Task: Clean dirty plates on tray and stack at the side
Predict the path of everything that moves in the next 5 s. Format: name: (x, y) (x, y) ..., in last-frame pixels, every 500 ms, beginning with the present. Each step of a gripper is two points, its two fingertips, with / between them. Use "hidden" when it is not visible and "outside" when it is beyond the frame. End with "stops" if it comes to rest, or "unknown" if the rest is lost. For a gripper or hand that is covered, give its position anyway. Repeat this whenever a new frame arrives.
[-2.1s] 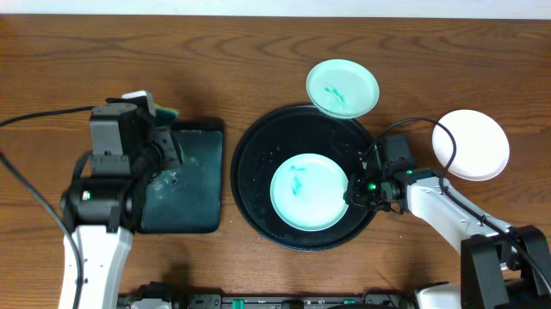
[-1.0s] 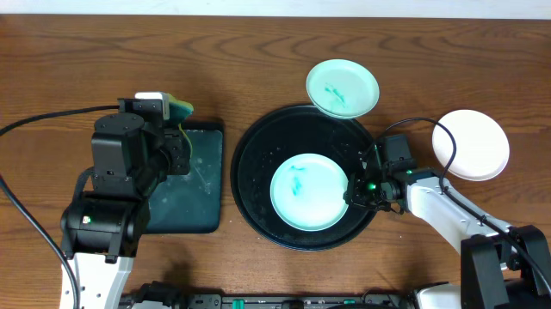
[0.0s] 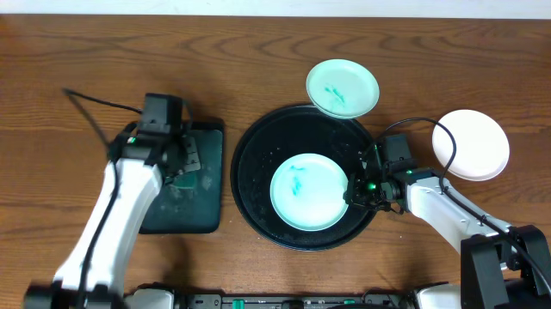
green and yellow sponge: (183, 175) (244, 161) (283, 191) (316, 193) (301, 185) (280, 182) (290, 196) (306, 189) (276, 175) (246, 161) (206, 152)
robot's left gripper: (179, 161)/(181, 160) (241, 156)/(243, 155) (291, 191)/(293, 191) (326, 191)/(327, 191) (301, 181)/(303, 180) (265, 173)/(267, 173) (301, 195)/(303, 196) (310, 174)/(312, 174) (277, 168)/(279, 168) (270, 167)/(272, 167) (188, 134)/(190, 133)

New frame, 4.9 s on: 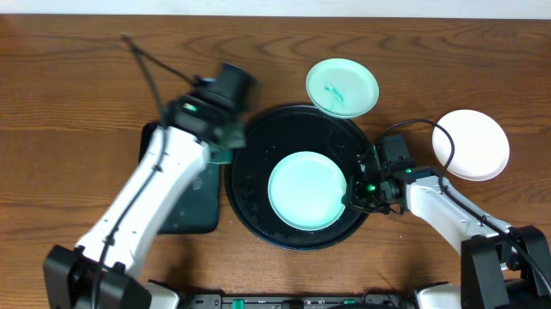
green and yellow sponge: (222, 149) (178, 166) (184, 180) stops
mint green plate: (307, 191) (307, 191) (307, 192) (307, 192) (319, 187) (331, 182) (342, 179) (321, 146) (337, 147) (319, 150) (317, 149)
robot's left gripper: (209, 134)/(211, 134) (166, 160)/(168, 160) (166, 175)/(192, 165) (157, 153)/(193, 138) (140, 171)/(179, 156) (150, 169)/(189, 155) (157, 169)/(194, 155) (160, 172)/(197, 158) stops
robot's right gripper: (344, 201)/(344, 201) (344, 200)/(344, 200) (344, 201)/(344, 201) (343, 191)/(343, 191) (339, 179)/(339, 179) (369, 178)/(369, 178) (380, 179)/(380, 179) (361, 137)/(361, 137) (349, 134)/(349, 134) (325, 141)/(325, 141) (324, 140)/(324, 140)

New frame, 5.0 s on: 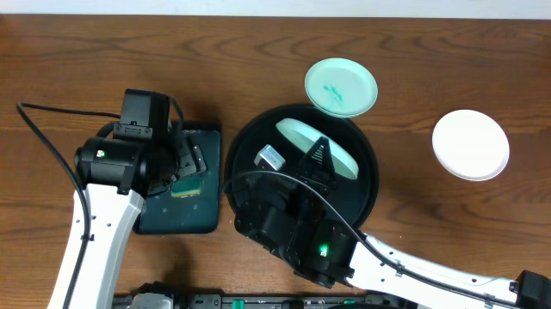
mint green plate: (317, 149) (300, 153) (339, 136) (444, 139) (481, 149) (471, 143) stops
robot's right gripper: (324, 140)/(324, 140) (318, 150)/(318, 150) (385, 127)/(385, 127) (495, 157)/(495, 157) (505, 178)/(505, 180) (492, 154)/(494, 166) (395, 114)/(413, 121) (371, 87)/(389, 96) (375, 75)/(390, 89) (366, 85)/(377, 95) (367, 96)/(367, 96)

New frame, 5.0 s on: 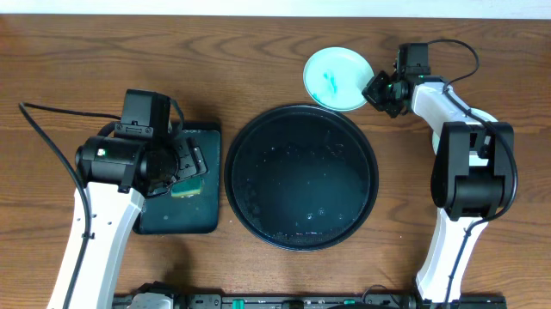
mint green plate: (338, 79) (327, 70) (319, 127) (298, 166) (298, 168) (297, 169) (297, 169) (290, 173) (294, 161) stops
robot's left gripper: (160, 175)/(197, 161) (159, 176)/(197, 161) (159, 177)/(196, 163) (161, 182)/(187, 172) (169, 201)/(192, 189) (170, 203)/(193, 192) (170, 203)/(193, 192) (170, 204)/(193, 192) (172, 202)/(191, 193) (166, 185)/(186, 174) (183, 176)/(185, 175)
robot's right gripper: (367, 96)/(367, 96) (356, 92)/(356, 92) (357, 135)/(357, 135) (336, 176)/(336, 176) (326, 173)/(333, 174) (325, 155)/(339, 150) (319, 151)/(326, 147) (321, 158)/(321, 158) (331, 170)/(331, 170) stops

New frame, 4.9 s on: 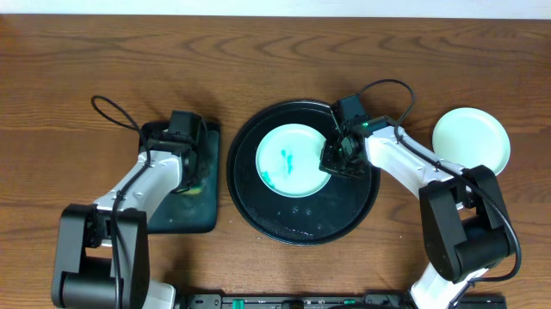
green and yellow sponge: (189, 178) (185, 172) (183, 148) (181, 136) (195, 176) (242, 158) (286, 168) (276, 164) (282, 165) (299, 168) (300, 160)
robot's left gripper: (182, 176)/(185, 175) (178, 167)/(180, 166) (177, 154)/(180, 154) (174, 155)/(177, 155) (187, 184)/(190, 183) (235, 151)/(237, 151) (290, 175)/(293, 174) (266, 169)/(268, 169) (260, 164)/(263, 164) (286, 171)/(288, 171) (306, 162)/(309, 161)

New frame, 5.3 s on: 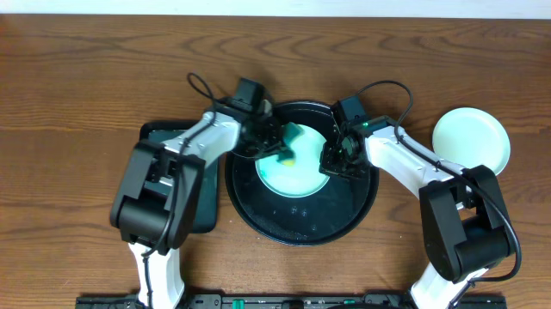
green and yellow sponge: (288, 145) (268, 157) (269, 179) (294, 191) (310, 188) (276, 171) (219, 161) (184, 175) (184, 183) (183, 189) (183, 189)
mint green plate: (294, 160) (290, 165) (292, 174) (294, 177) (294, 176) (294, 173) (294, 173) (294, 173) (296, 171) (299, 169) (300, 167)
round black tray: (301, 173) (300, 176) (303, 182) stops
robot's left gripper: (280, 147)/(281, 147) (256, 163)/(258, 163) (265, 180)/(267, 180) (297, 195)/(299, 195) (312, 191)/(314, 191) (272, 160)/(274, 160) (199, 149)/(201, 148) (178, 185)/(189, 180) (172, 177)/(203, 163) (174, 172)/(208, 159) (174, 172)/(209, 159)

